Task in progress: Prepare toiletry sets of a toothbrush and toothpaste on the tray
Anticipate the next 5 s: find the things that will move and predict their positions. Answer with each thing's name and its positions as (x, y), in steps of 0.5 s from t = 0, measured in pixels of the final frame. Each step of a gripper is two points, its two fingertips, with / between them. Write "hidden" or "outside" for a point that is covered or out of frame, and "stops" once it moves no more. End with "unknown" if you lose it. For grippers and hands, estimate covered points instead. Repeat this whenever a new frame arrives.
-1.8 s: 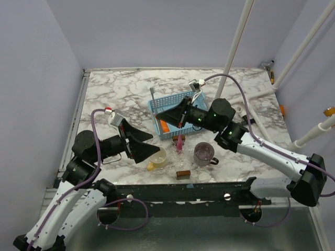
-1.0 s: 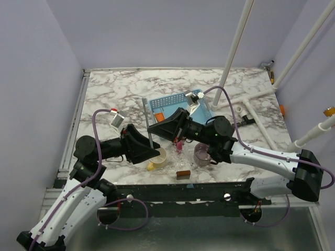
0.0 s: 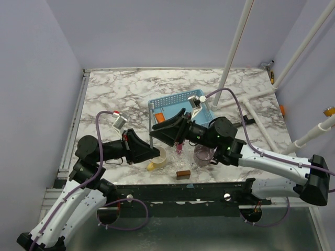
gray toothbrush: (151, 126) (149, 141) (147, 155) (147, 162) (147, 165) (147, 165) (155, 161) (169, 152) (180, 145) (183, 141) (184, 140)
robot's left gripper: (160, 151)/(160, 152) (155, 165)/(155, 166) (149, 180)/(149, 182) (147, 186)/(147, 187) (147, 189)/(147, 190) (147, 187)/(147, 190) (148, 172)/(150, 185) (143, 154)/(151, 165) (138, 142)/(152, 149) (125, 138)/(139, 136) (122, 146)/(136, 140)
robot's right gripper: (150, 132)/(152, 127) (153, 139)/(156, 129) (154, 147)/(156, 134) (149, 154)/(149, 144) (150, 154)/(149, 149) (149, 153)/(149, 153) (154, 151)/(154, 150) (171, 140)/(172, 140) (180, 136)/(180, 136) (183, 131)/(183, 130) (183, 130)/(183, 130)

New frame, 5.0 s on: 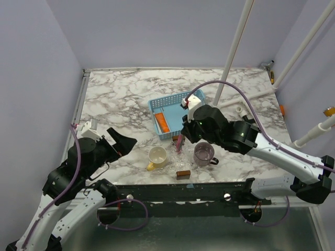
gray toothbrush: (184, 140) (186, 145) (185, 147) (183, 147) stops
robot's right gripper: (183, 130)/(183, 130) (186, 136)/(186, 136) (185, 137)/(186, 137) (183, 138)/(184, 138) (183, 140)/(183, 140) (182, 139)/(182, 139) (183, 140)/(183, 139) (183, 139)/(183, 139) (182, 140)/(185, 138) (179, 136)/(185, 133) (174, 125)/(182, 121)

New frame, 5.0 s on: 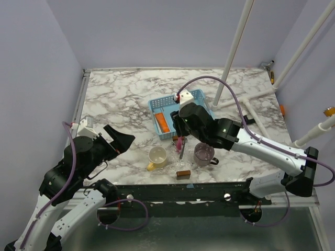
light blue toothbrush: (166, 117) (166, 117) (166, 117) (166, 117) (166, 117) (166, 117) (167, 118) (169, 118) (171, 118) (172, 107) (170, 95)
robot's left gripper: (119, 144)/(133, 136) (118, 139)/(135, 134) (119, 138)/(138, 137) (125, 135)/(143, 139) (132, 134)/(149, 141) (132, 134)/(149, 141) (131, 133)/(148, 141) (130, 133)/(148, 140) (130, 133)/(147, 139) (130, 133)/(147, 139) (139, 130)/(155, 136)
robot's right gripper: (174, 125)/(182, 121) (168, 118)/(176, 114) (168, 111)/(176, 108) (162, 115)/(169, 112) (163, 115)/(168, 113) (164, 117)/(169, 115) (165, 119)/(169, 117) (168, 118)/(168, 118) (169, 118)/(169, 118) (169, 100)/(169, 100) (167, 89)/(167, 89)

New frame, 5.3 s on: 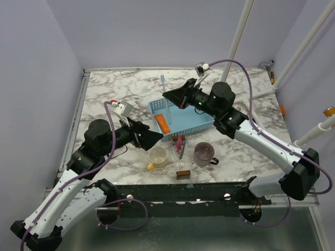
light blue toothbrush: (166, 100) (161, 108) (155, 114) (152, 117) (154, 120) (150, 126) (145, 130) (144, 132) (144, 132) (144, 133) (153, 138)
robot's left gripper: (150, 127)/(163, 134) (160, 127)/(166, 137) (163, 134)/(165, 140) (160, 140)/(160, 141) (159, 144)/(159, 144) (153, 149)/(153, 149) (144, 151)/(144, 151) (141, 152)/(141, 152) (141, 153)/(141, 153) (140, 153)/(140, 153) (138, 151)/(143, 157)
robot's right gripper: (164, 94)/(164, 94) (159, 102)/(159, 102) (152, 111)/(152, 111) (151, 110)/(151, 110) (151, 113)/(153, 111) (154, 103)/(161, 99) (145, 110)/(154, 107) (145, 115)/(153, 113) (143, 118)/(148, 117) (145, 118)/(147, 117) (147, 120)/(147, 120)

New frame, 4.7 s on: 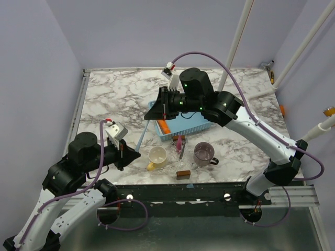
light blue toothbrush: (143, 133) (160, 142) (177, 150) (186, 154) (183, 153) (181, 155) (180, 157) stops
robot's left gripper: (140, 153)/(140, 154) (137, 150)/(145, 158) (138, 147)/(149, 157) (134, 143)/(148, 153) stops
robot's right gripper: (146, 118)/(146, 118) (152, 123)/(153, 123) (175, 133)/(175, 133) (185, 143)/(186, 143) (181, 144)/(181, 143) (178, 145)/(178, 145) (177, 148)/(177, 147) (178, 151)/(178, 150) (178, 149)/(179, 149) stops

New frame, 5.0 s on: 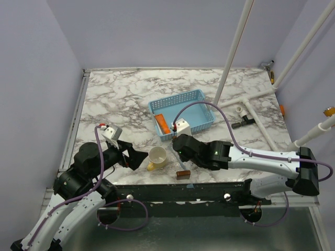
light blue toothbrush: (178, 158) (196, 167) (205, 170) (205, 170) (205, 170) hidden hidden hidden (203, 174) (201, 177) (197, 180)
robot's right gripper: (177, 150)/(181, 148) (177, 148)/(180, 146) (180, 147)/(186, 144) (197, 157)/(204, 153) (205, 175)/(213, 172) (200, 174)/(210, 171) (196, 171)/(206, 169) (195, 172)/(206, 169) (195, 172)/(203, 170) (196, 174)/(201, 173) (195, 175)/(197, 175)

